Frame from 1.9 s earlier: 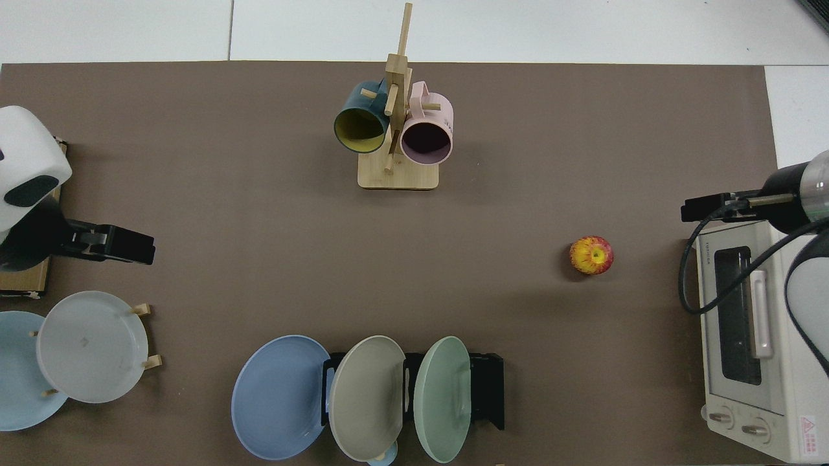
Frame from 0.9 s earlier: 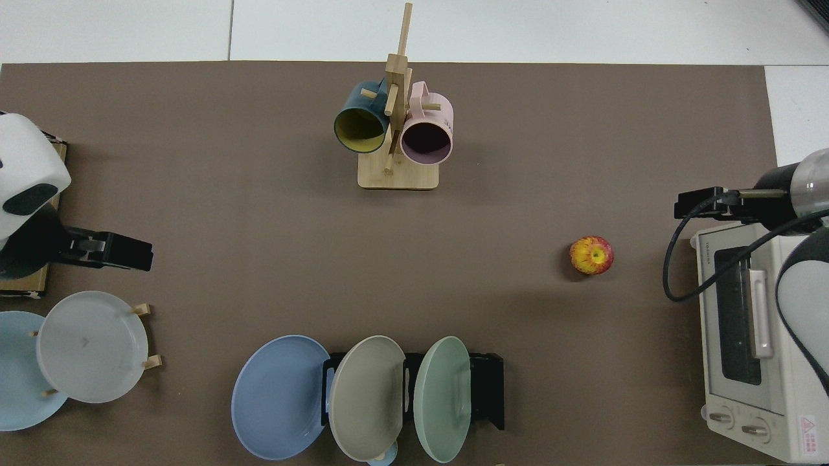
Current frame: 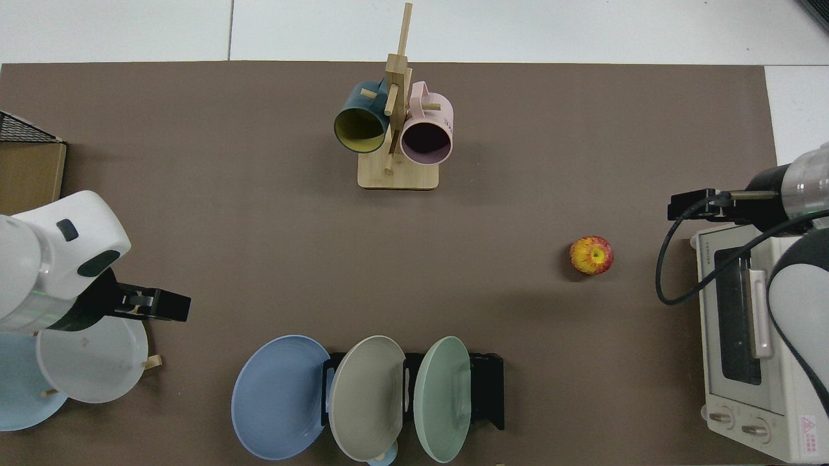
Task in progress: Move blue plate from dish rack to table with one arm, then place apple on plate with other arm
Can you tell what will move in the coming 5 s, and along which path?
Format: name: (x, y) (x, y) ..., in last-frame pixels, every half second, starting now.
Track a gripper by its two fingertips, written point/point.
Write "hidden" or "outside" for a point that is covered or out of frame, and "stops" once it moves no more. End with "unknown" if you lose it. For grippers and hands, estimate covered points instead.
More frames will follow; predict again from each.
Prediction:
blue plate: (281, 397) (281, 397) (281, 397) (281, 397) (283, 398) (272, 395) (234, 378) (233, 317) (298, 255) (343, 253) (379, 257)
red and yellow apple: (591, 255) (591, 255) (591, 255) (591, 255) (591, 255) (591, 255) (591, 255) (593, 255) (607, 246) (617, 242) (620, 241)
robot's left gripper: (182, 313)/(115, 307) (243, 369)/(185, 360) (268, 389)/(216, 380) (269, 392)/(241, 387) (265, 398)/(241, 394) (238, 396)/(232, 395) (197, 377)/(190, 376) (191, 315)/(185, 315) (260, 258)/(256, 259) (307, 248)/(301, 250) (351, 258)/(339, 260)
robot's right gripper: (737, 217)/(674, 213) (688, 228)/(630, 227) (646, 230)/(595, 230) (627, 241)/(579, 242) (616, 252)/(571, 253) (611, 254)/(567, 254) (610, 255)/(567, 256) (606, 258)/(571, 259) (620, 244)/(582, 246) (634, 237)/(593, 238) (634, 237)/(593, 238)

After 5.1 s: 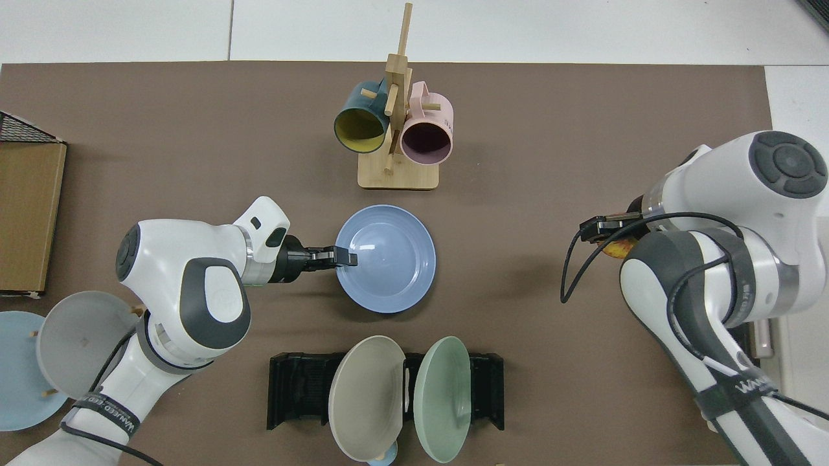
red and yellow apple: (620, 241) (616, 241) (594, 245) (537, 257) (484, 267) (436, 268) (414, 268) (403, 269) stops
robot's left gripper: (356, 259)/(343, 261) (362, 257)/(339, 262) (299, 255)/(268, 257) (221, 254)/(163, 247) (188, 242)/(116, 234) (180, 241)/(109, 235) (173, 238)/(101, 232) stops
robot's right gripper: (634, 237)/(593, 238) (631, 237)/(591, 239) (613, 239)/(572, 243) (553, 251)/(512, 258) (502, 262)/(460, 265) (455, 265)/(415, 265) (431, 261)/(393, 259) (410, 268)/(373, 265) (415, 273)/(380, 270) (422, 271)/(376, 266) (434, 256)/(384, 250)

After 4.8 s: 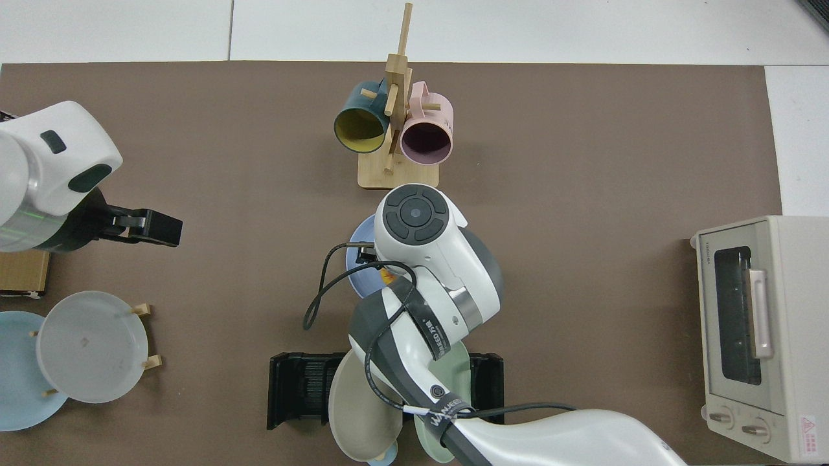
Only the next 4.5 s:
robot's right gripper: (425, 268)/(377, 262) (479, 225)/(427, 220) (577, 198)/(525, 203) (675, 187)/(623, 189) (756, 212)/(695, 212) (758, 224)/(696, 225) (757, 220)/(693, 219) (762, 219)/(696, 218) (770, 219)/(703, 223) (768, 218)/(701, 223)

